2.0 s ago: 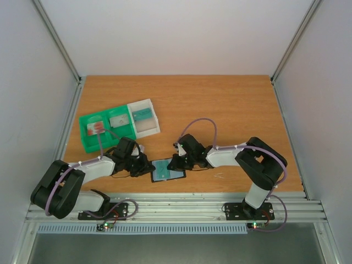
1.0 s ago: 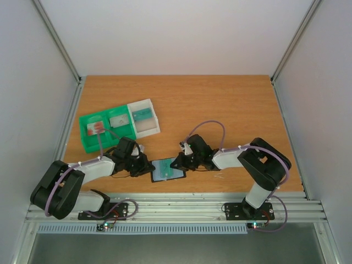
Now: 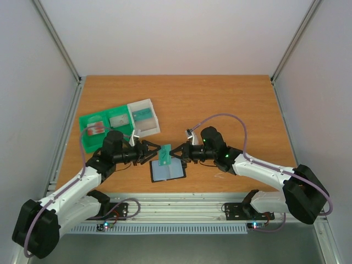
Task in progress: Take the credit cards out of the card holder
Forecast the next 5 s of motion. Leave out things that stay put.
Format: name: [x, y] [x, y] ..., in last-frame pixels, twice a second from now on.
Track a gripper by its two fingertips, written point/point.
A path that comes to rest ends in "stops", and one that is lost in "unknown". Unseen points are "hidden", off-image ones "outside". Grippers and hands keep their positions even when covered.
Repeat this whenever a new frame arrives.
teal VIP credit card: [164, 155] [163, 154] [164, 157] [163, 162] [161, 168] [161, 169] [160, 170] [161, 152] [162, 139] [161, 133] [158, 130]
robot's left gripper: [157, 153]/[160, 147] [160, 149]/[160, 149] [161, 149]/[161, 149] [162, 155]/[162, 155] [161, 160]/[161, 159] [161, 161]/[161, 161] [160, 161]/[161, 159] [147, 148]/[151, 144] [148, 148]/[150, 143] [153, 141]/[153, 141] [152, 138]/[152, 138]
robot's right gripper: [170, 153]/[170, 153] [169, 153]/[169, 153] [169, 153]/[172, 154] [171, 156]/[176, 153] [169, 162]/[174, 160] [169, 162]/[171, 161] [168, 161]/[168, 161] [171, 148]/[171, 148] [173, 135]/[173, 135] [171, 133]/[171, 133] [171, 139]/[179, 143]

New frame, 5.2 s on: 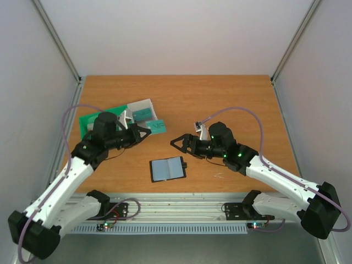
teal VIP credit card: [156, 127] [143, 114] stops
robot's left gripper: [149, 131]/[149, 131] [139, 118]/[139, 118] [138, 114]/[138, 114] [140, 113]/[141, 113] [137, 113]/[140, 112] [130, 110]/[140, 105] [133, 132]/[141, 128] [142, 155]/[149, 151] [149, 164]/[156, 159] [151, 167]/[156, 164] [156, 167]/[159, 165]
robot's right gripper: [171, 143]/[183, 148] [175, 149]/[188, 152] [177, 148]/[190, 151] [178, 147]/[192, 149] [178, 147]/[192, 150] [178, 149]/[192, 152] [179, 160]/[187, 161] [180, 166]/[185, 166] [179, 169]/[182, 170] [182, 172]/[183, 172] [182, 172]/[183, 172]

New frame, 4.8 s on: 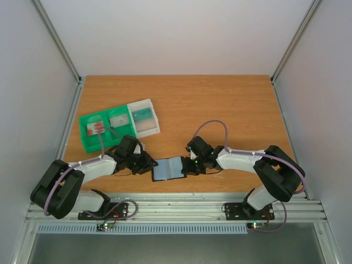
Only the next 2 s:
robot's left gripper: [153, 168]/[158, 164] [164, 163]/[164, 163] [165, 164]/[166, 162] [146, 151]/[162, 144] [126, 142]/[145, 137]
robot's right gripper: [182, 172]/[183, 172] [181, 173]/[182, 173] [181, 172]/[182, 173] [179, 161]/[190, 162] [190, 142]/[209, 142]

